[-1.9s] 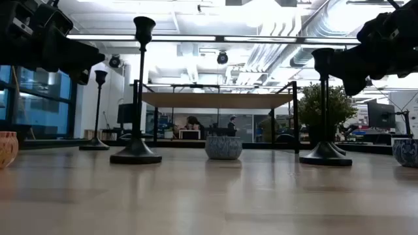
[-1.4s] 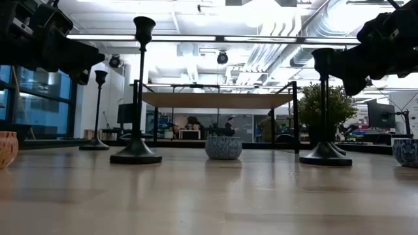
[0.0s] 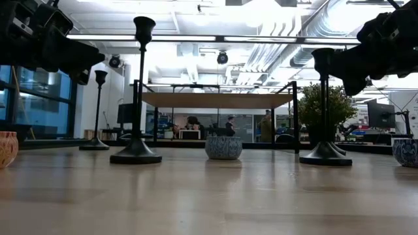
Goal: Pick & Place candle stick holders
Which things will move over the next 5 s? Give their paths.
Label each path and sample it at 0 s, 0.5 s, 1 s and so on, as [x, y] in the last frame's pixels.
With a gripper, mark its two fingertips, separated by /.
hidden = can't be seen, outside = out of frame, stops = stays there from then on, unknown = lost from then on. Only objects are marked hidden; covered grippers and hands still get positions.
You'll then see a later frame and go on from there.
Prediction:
robot's right gripper: [325, 63]/[321, 70] [325, 63]/[321, 70] [325, 63]/[321, 70] [324, 65]/[320, 70] [322, 67]/[319, 70] [319, 57]/[317, 61] [319, 53]/[319, 59] [325, 64]/[326, 69] [331, 82]/[334, 84] [330, 82]/[336, 82] [321, 74]/[329, 75]

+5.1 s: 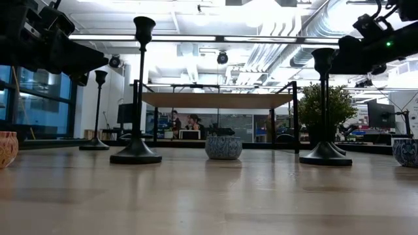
black candlestick holder: [327, 110] [327, 110] [328, 109] [328, 106] [326, 102] [326, 88] [325, 63] [311, 33] [286, 26] [263, 43] [258, 57]
robot's right gripper: [320, 70]/[329, 72] [316, 66]/[325, 67] [319, 67]/[326, 67] [319, 67]/[324, 67] [317, 62]/[322, 63] [319, 50]/[323, 51] [319, 26]/[323, 27] outside outside [255, 14]/[260, 16] [251, 29]/[256, 31]

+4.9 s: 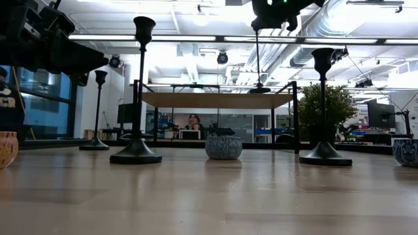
black candlestick holder: [258, 56] [259, 62] [259, 64] [259, 65] stops
robot's right gripper: [251, 26]/[256, 28] [252, 34]/[256, 36] [252, 36]/[257, 38] [252, 37]/[256, 39] [251, 39]/[255, 40] [251, 39]/[255, 41] [249, 39]/[254, 41] [250, 42]/[256, 45] [252, 46]/[259, 48] [257, 50]/[266, 53] [264, 47]/[273, 50]

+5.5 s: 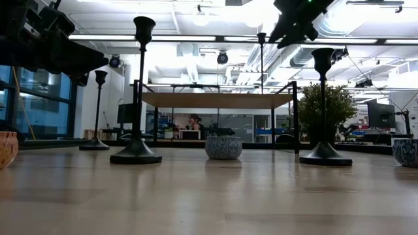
robot's left gripper: [106, 57]/[102, 52] [106, 57]/[102, 53] [106, 57]/[102, 53] [106, 57]/[102, 53] [106, 57]/[102, 53] [106, 57]/[102, 53] [106, 56]/[102, 51] [108, 40]/[104, 34] [108, 44]/[103, 38] [117, 57]/[111, 48] [129, 55]/[113, 35]
robot's right gripper: [269, 43]/[277, 47] [283, 32]/[286, 39] [303, 29]/[305, 41] [322, 8]/[317, 25] outside/[350, 17] outside/[370, 21] outside/[341, 2] outside outside/[313, 3] outside/[313, 2] outside/[314, 2]

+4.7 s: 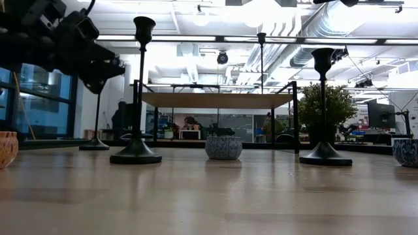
robot's left gripper: [124, 57]/[113, 42] [140, 50]/[124, 31] [147, 42]/[127, 19] [151, 34]/[132, 14] [158, 34]/[141, 14] [160, 28]/[143, 7] [166, 29]/[149, 8] [171, 33]/[153, 12] [169, 30]/[155, 12] [167, 26]/[158, 16] [168, 19]/[161, 10]

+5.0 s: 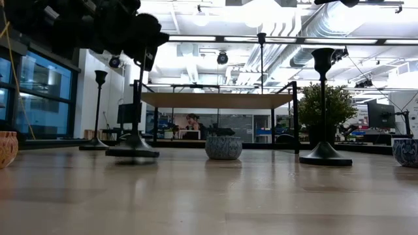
black candlestick holder: [139, 86] [177, 35] [197, 12] [197, 11] [197, 12] [197, 12] [195, 11] [196, 12] [221, 25] [248, 37] [253, 45]
robot's left gripper: [168, 19]/[161, 10] outside outside outside outside outside outside outside outside outside outside
robot's right gripper: outside/[315, 3] outside outside outside outside/[191, 0] outside outside outside [218, 7]/[218, 7] [241, 22]/[241, 22] [243, 34]/[243, 34]

